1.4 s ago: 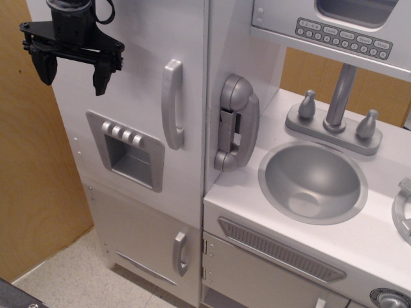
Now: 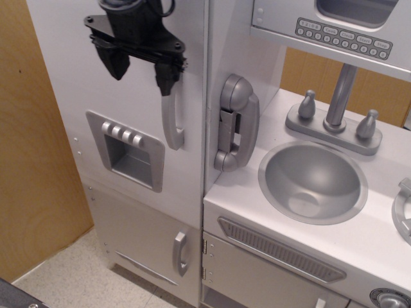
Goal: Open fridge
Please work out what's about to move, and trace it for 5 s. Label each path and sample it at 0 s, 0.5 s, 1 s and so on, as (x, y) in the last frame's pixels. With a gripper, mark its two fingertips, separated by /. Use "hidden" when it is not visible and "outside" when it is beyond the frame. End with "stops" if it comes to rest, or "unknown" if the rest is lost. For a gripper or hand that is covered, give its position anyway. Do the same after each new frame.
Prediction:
white toy fridge door: (128, 101) (128, 101) (128, 101) (126, 103) (113, 114) (103, 121) (104, 117) (104, 117) (104, 117) (81, 121) (58, 126)
black robot gripper: (118, 80)/(165, 96) (140, 87)/(182, 101) (155, 112)/(180, 121) (149, 117)/(165, 123) (112, 135)/(136, 145) (88, 152)/(123, 167) (123, 164)/(168, 184) (172, 163)/(217, 183) (177, 141)/(223, 157) (122, 138)/(164, 153) (66, 136)/(104, 150)

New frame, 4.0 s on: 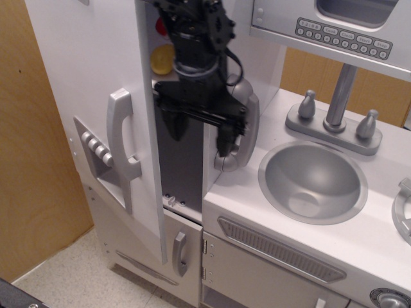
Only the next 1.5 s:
white toy fridge door: (104, 117) (81, 121) (58, 126) (35, 131)
black robot gripper: (177, 141)/(223, 157) (122, 138)/(164, 153) (66, 136)/(104, 150) (11, 134)/(45, 146)

